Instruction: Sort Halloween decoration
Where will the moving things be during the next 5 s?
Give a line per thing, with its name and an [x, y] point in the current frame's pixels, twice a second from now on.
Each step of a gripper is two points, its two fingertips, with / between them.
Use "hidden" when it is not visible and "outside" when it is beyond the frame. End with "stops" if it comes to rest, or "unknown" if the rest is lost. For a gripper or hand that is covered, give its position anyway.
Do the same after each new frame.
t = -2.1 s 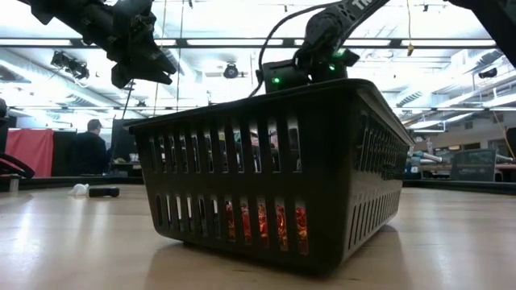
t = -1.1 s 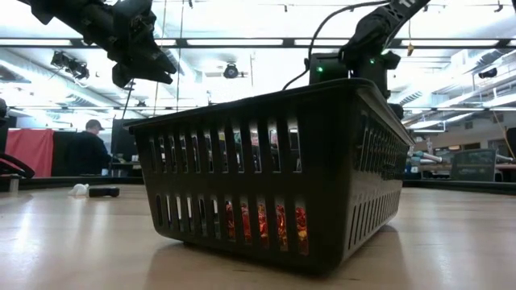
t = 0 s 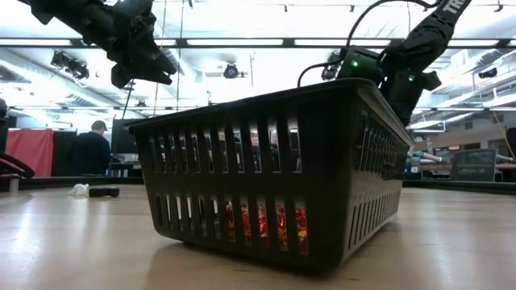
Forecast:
robot's left gripper: [171, 82]/[174, 72] [171, 82]/[174, 72] [171, 82]/[174, 72] [171, 81]/[175, 71] [169, 83]/[174, 73] [169, 83]/[174, 73] [160, 92]/[165, 81] [153, 98]/[158, 88] stops
robot's right gripper: [350, 195]/[355, 195] [355, 198]/[357, 198] [355, 192]/[356, 193] [269, 139]/[270, 141] [196, 145]/[199, 146] [201, 152]/[203, 153] [205, 129]/[213, 136] [256, 125]/[258, 130] [288, 172]/[289, 174] [285, 183]/[285, 182] [287, 196]/[287, 194]

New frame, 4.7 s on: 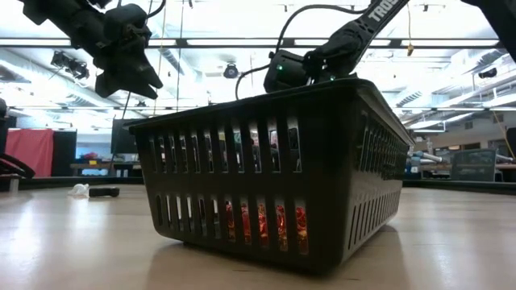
robot's right gripper: [285, 194]/[285, 192] [287, 196]/[287, 195] [288, 197]/[288, 196] [297, 191]/[297, 191] [226, 137]/[229, 138] [202, 163]/[205, 163] [201, 169]/[208, 172] [226, 148]/[233, 151] [252, 158]/[257, 159] [255, 173]/[260, 174] [254, 174]/[260, 175]

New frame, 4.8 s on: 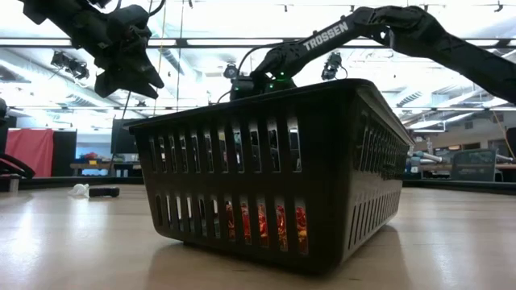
robot's left gripper: [157, 96]/[162, 86] [157, 96]/[162, 86] [157, 96]/[162, 86] [156, 96]/[162, 86] [170, 98]/[177, 88] [226, 126]/[234, 120] [263, 157]/[268, 155] [260, 177]/[263, 178] [256, 183]/[259, 185] [251, 181]/[254, 183] [247, 185]/[250, 187]
robot's right gripper: [254, 174]/[260, 175] [265, 176]/[270, 177] [295, 177]/[297, 178] [241, 152]/[248, 158] [269, 146]/[275, 152] [289, 109]/[295, 116] [321, 83]/[329, 94] [322, 77]/[330, 89] [318, 69]/[327, 84] [317, 68]/[327, 83] [313, 63]/[322, 79]

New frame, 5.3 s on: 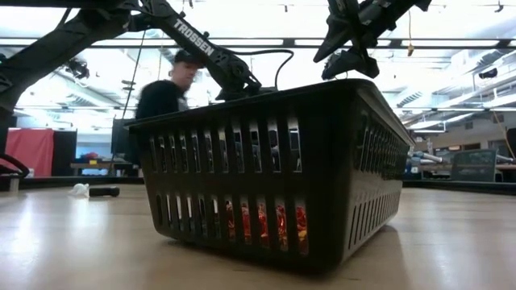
robot's left gripper: [247, 186]/[250, 187] [247, 186]/[248, 187] [247, 186]/[248, 187] [256, 175]/[257, 175] [249, 169]/[249, 169] [256, 162]/[258, 161] [247, 177]/[250, 178] [249, 187]/[251, 188] [247, 169]/[247, 169] [260, 160]/[259, 159] [263, 174]/[268, 174]
robot's right gripper: [313, 62]/[321, 77] [313, 62]/[321, 76] [313, 62]/[321, 76] [313, 62]/[321, 77] [313, 63]/[320, 77] [308, 57]/[315, 71] [308, 55]/[315, 70] [306, 54]/[314, 68] [306, 54]/[314, 69] [305, 46]/[315, 60] [304, 43]/[313, 58]

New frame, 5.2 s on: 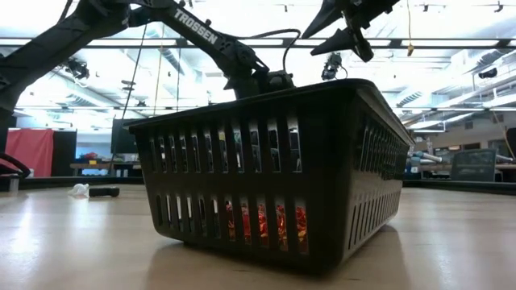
robot's left gripper: [264, 173]/[269, 174] [257, 183]/[263, 183] [240, 184]/[242, 184] [232, 183]/[231, 182] [250, 184]/[248, 184] [248, 182]/[245, 182] [248, 189]/[246, 190] [246, 191]/[245, 191] [245, 184]/[245, 184] [242, 180]/[241, 180] [232, 186]/[231, 185]
robot's right gripper: [302, 39]/[310, 54] [301, 37]/[309, 53] [301, 37]/[309, 52] [299, 33]/[307, 49] [298, 30]/[306, 47] [298, 28]/[306, 44] [298, 28]/[306, 44] [298, 27]/[306, 44] [298, 27]/[306, 44] [296, 23]/[304, 40] [296, 23]/[303, 40]

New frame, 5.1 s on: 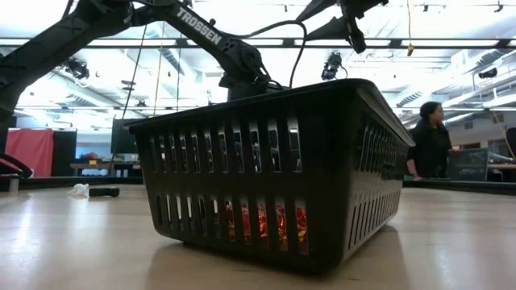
robot's left gripper: [229, 188]/[228, 187] [224, 191]/[224, 191] [221, 191]/[221, 191] [225, 185]/[225, 185] [223, 161]/[223, 160] [237, 112]/[237, 112] [176, 115]/[176, 114] [132, 88]/[132, 88] [129, 83]/[129, 83] stops
robot's right gripper: [296, 23]/[303, 39] [295, 22]/[303, 39] [295, 22]/[303, 39] [295, 22]/[303, 39] [297, 20]/[304, 37] [314, 53]/[317, 70] [261, 78]/[265, 92] [199, 151]/[213, 159] [205, 191]/[219, 191] [209, 193]/[217, 193] [207, 191]/[212, 191]

